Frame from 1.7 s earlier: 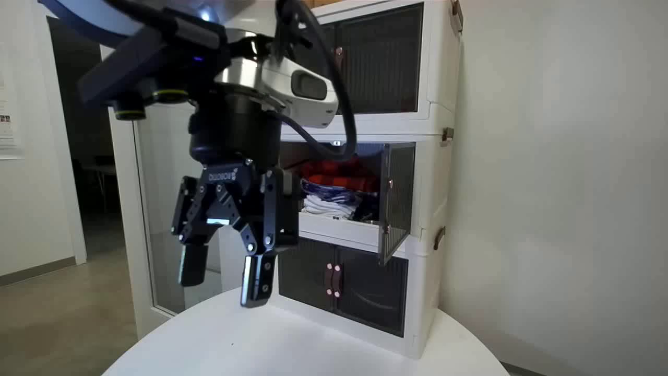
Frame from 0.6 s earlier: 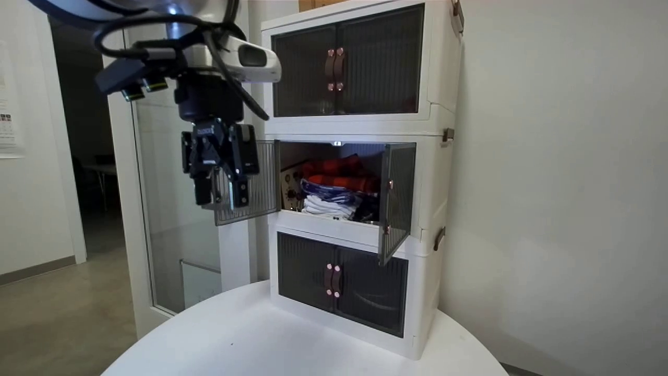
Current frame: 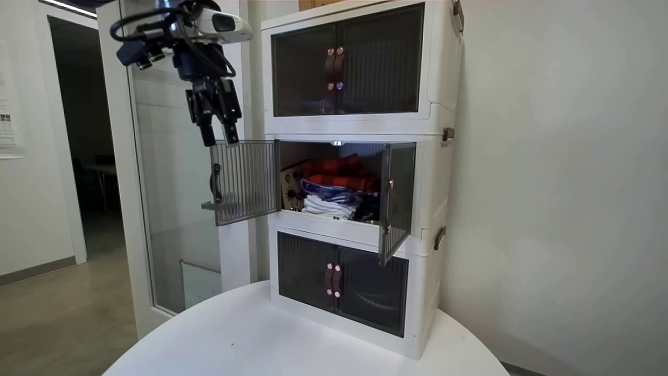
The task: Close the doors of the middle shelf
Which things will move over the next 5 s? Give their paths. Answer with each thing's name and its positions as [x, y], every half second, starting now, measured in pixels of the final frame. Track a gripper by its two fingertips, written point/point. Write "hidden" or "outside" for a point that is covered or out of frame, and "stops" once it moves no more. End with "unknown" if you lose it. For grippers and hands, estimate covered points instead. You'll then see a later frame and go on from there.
dark ribbed translucent cabinet door: [246, 181] [246, 181] [246, 181] [250, 182] [255, 182] [264, 182] [285, 183] [305, 180] stops
gripper: [234, 148]/[213, 148] [242, 136]/[222, 135] [234, 135]/[214, 133] [248, 157]/[231, 159] [271, 158]/[259, 164] [272, 154]/[263, 163] [294, 150]/[280, 156] [329, 113]/[313, 120] [337, 109]/[322, 115] [323, 113]/[304, 114] [302, 120]/[278, 118]

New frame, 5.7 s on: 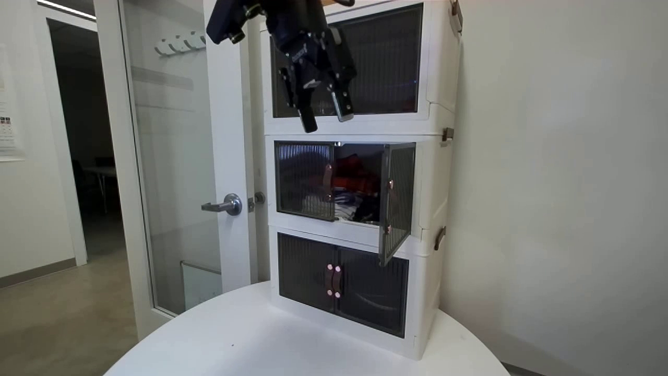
dark ribbed translucent cabinet door: [397, 200] [397, 200] [397, 200] [388, 197] [377, 194] [370, 190] [372, 188] stops
gripper: [349, 121]/[316, 132] [386, 140]/[342, 152] [401, 149]/[351, 160] [389, 157]/[341, 168] [356, 153]/[313, 161] [337, 168]/[297, 173] [345, 176]/[310, 179] [351, 167]/[320, 168] [351, 170]/[321, 169] [342, 178]/[312, 177] [288, 176]/[254, 173]

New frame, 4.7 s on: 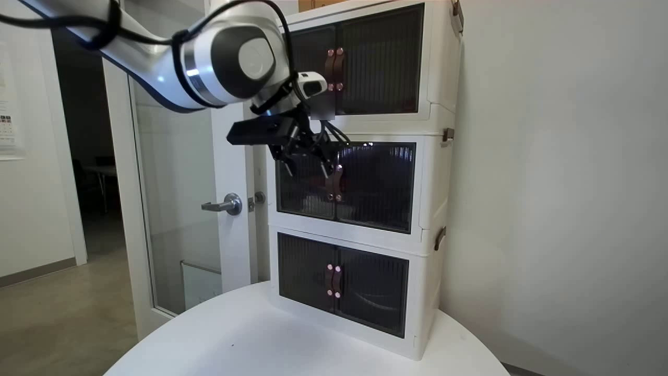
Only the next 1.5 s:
gripper: [329, 176]/[297, 175] [272, 189]/[236, 184] [209, 257]/[175, 245] [136, 287]/[104, 271]

